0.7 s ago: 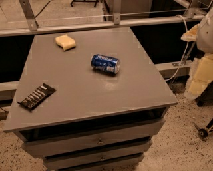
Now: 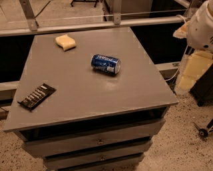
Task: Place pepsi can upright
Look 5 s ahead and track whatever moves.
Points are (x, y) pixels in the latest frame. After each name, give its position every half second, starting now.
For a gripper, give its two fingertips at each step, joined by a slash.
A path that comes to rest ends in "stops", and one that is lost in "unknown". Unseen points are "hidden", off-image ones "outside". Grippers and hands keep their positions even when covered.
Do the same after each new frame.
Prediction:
blue pepsi can: (105, 64) (105, 64) (105, 64) (105, 64) (105, 64) (105, 62) (105, 60) (107, 56) (112, 49) (118, 46) (120, 50)
robot gripper with yellow fingers: (179, 92)/(174, 35) (149, 84)/(151, 38) (120, 77)/(127, 42) (107, 74)/(114, 45) (94, 72)/(100, 47) (94, 68)/(99, 49) (94, 65)/(99, 51) (95, 60)/(99, 49) (101, 51)/(103, 39) (107, 46)/(108, 34) (111, 50)/(112, 38)

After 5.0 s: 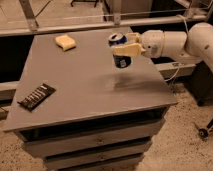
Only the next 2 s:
blue pepsi can: (120, 50) (119, 59) (118, 65) (118, 67) (117, 66)
robot gripper with yellow fingers: (111, 50)/(112, 38) (111, 59)/(112, 48) (112, 64)/(113, 54) (115, 69)/(115, 56) (122, 74)/(121, 53)

